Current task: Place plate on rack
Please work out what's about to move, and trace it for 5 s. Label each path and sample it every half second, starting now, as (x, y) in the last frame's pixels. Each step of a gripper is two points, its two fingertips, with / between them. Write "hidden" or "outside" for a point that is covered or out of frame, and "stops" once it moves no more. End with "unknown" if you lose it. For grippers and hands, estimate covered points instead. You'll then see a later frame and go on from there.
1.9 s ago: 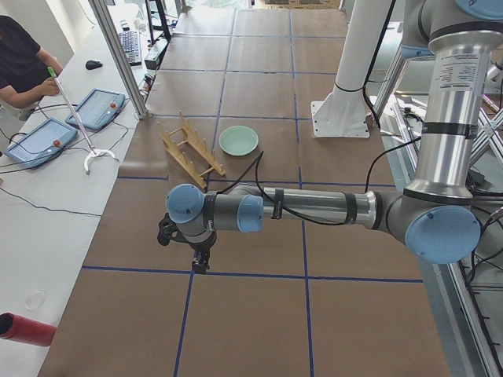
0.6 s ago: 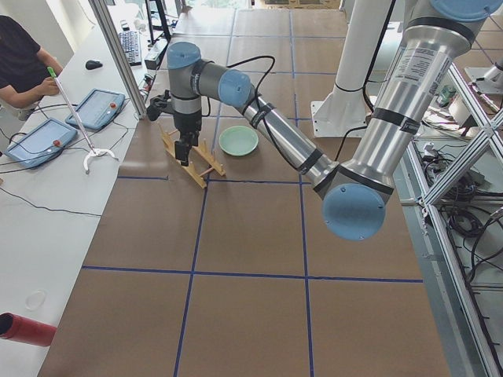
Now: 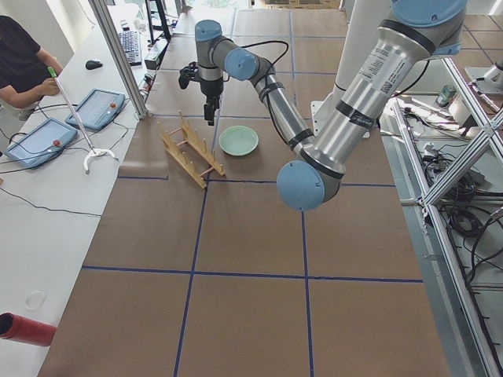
pale green plate: (238, 141) (238, 141) (238, 141) (238, 141) (238, 141) (233, 132) (225, 118) (217, 104) (204, 94) (187, 88) (170, 81)
robot's left gripper: (211, 126)/(216, 110) (224, 119)/(227, 105) (231, 125)/(234, 113) (238, 132)/(239, 120) (236, 133)/(237, 123) (236, 131)/(236, 128) (235, 124)/(235, 123) (224, 96)/(224, 96) (195, 63)/(195, 63) (170, 54)/(169, 53) (157, 57)/(156, 56)

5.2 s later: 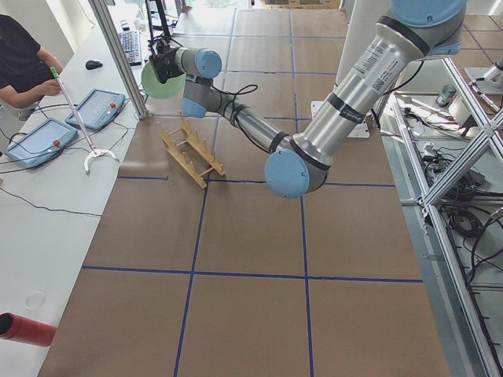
pale green plate: (163, 79) (165, 93) (166, 104) (168, 108) (170, 112) (171, 115) (172, 118) stops
robot's left gripper: (159, 64)/(159, 63) (160, 77)/(160, 76) (160, 86)/(159, 85) (160, 89)/(159, 88) (159, 95)/(159, 94) (164, 100)/(163, 100) (164, 106)/(164, 105) (167, 111)/(164, 107) (173, 118)/(164, 99) (175, 121)/(173, 99) (166, 127)/(172, 106)

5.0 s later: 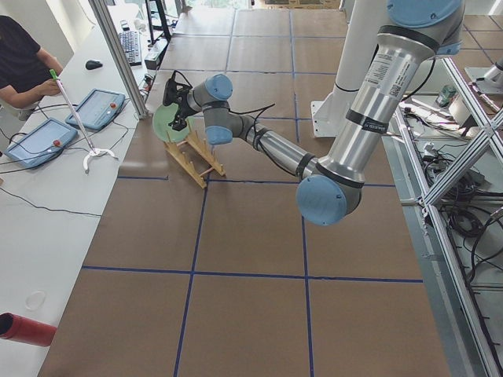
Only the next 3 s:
robot's left gripper: (168, 126)/(173, 105) (155, 144)/(165, 125) (160, 181)/(171, 160) (187, 236)/(194, 211) (215, 273)/(220, 246) (219, 279)/(224, 251) (218, 279)/(223, 250)

